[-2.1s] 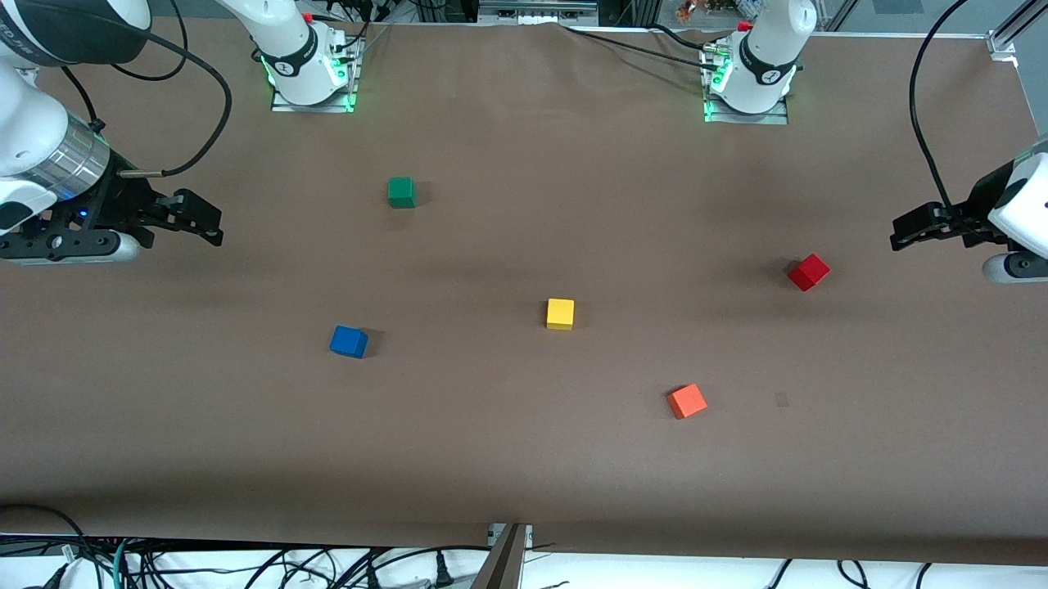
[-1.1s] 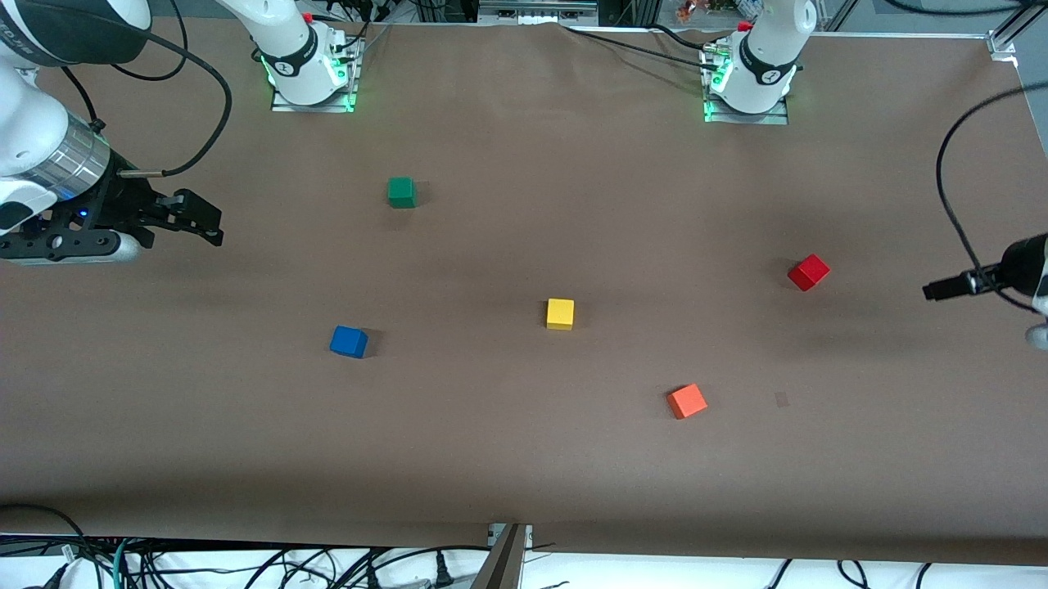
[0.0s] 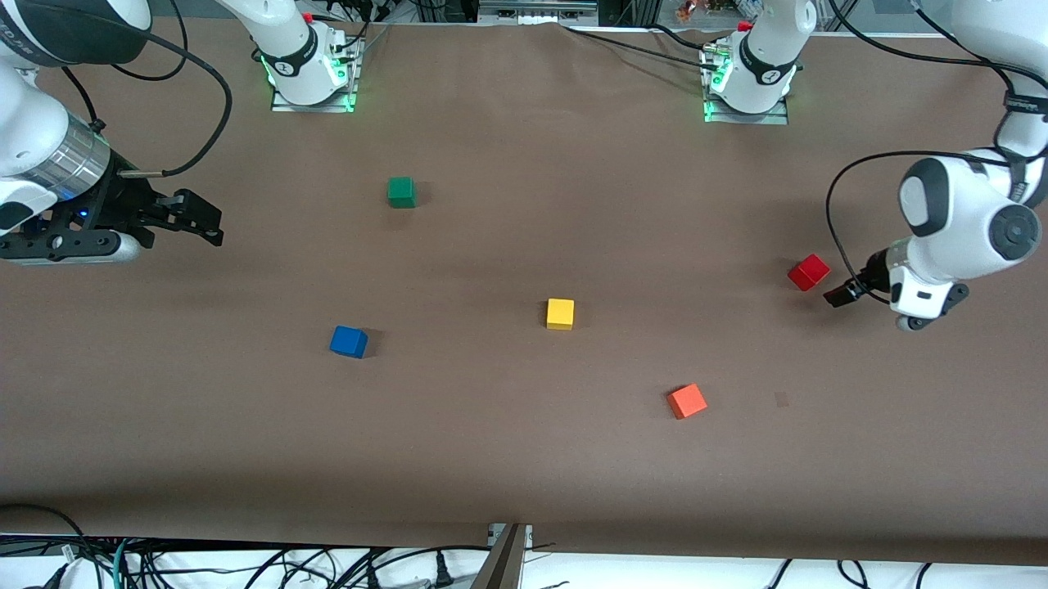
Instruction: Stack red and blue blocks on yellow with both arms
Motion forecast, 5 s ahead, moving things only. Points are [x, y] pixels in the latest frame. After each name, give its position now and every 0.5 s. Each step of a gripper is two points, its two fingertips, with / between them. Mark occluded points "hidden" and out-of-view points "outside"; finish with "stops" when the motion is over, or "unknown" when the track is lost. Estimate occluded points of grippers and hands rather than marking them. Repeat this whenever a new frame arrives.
red block: [807, 272] [807, 272] [806, 273] [791, 283] [765, 299] [684, 299] [604, 299] [563, 302] stops
robot's left gripper: [828, 298]/[862, 275] [806, 288]/[837, 266] [795, 282]/[822, 263] [793, 284]/[812, 272] [749, 302]/[774, 294] [640, 295]/[668, 292] [564, 290]/[591, 291] [543, 287]/[569, 290] [543, 293]/[570, 297] stops
robot's right gripper: [155, 243]/[218, 241] [155, 243]/[218, 241] [155, 243]/[218, 241] [155, 243]/[218, 241] [159, 246]/[221, 244] [194, 284]/[252, 282] [269, 325]/[318, 330] [314, 338]/[357, 347] [325, 344]/[362, 352] [336, 346]/[360, 351] [342, 332]/[371, 336]

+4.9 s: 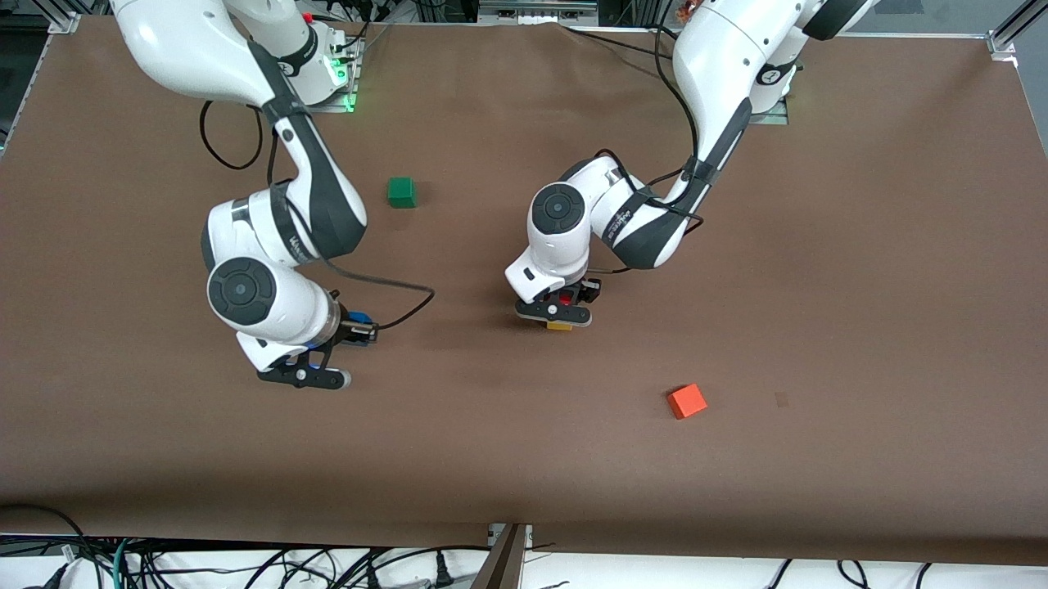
blue block: [357, 329] [386, 326] [404, 329] [463, 314] [504, 304] hidden hidden hidden hidden [558, 299] [558, 299]
robot's left gripper: [548, 298]/[574, 302] [546, 302]/[572, 306] [549, 317]/[590, 321] [605, 355]/[658, 351] [714, 368]/[774, 361] [898, 307]/[969, 302] [916, 259]/[984, 251] stops
robot's right gripper: [337, 333]/[366, 337] [370, 331]/[400, 333] [388, 333]/[418, 334] [439, 320]/[468, 322] [520, 295]/[549, 296] [546, 303]/[575, 302] [545, 305]/[573, 305] [543, 306]/[573, 306] [532, 305]/[579, 305] [459, 315]/[514, 321] [277, 259]/[340, 262]

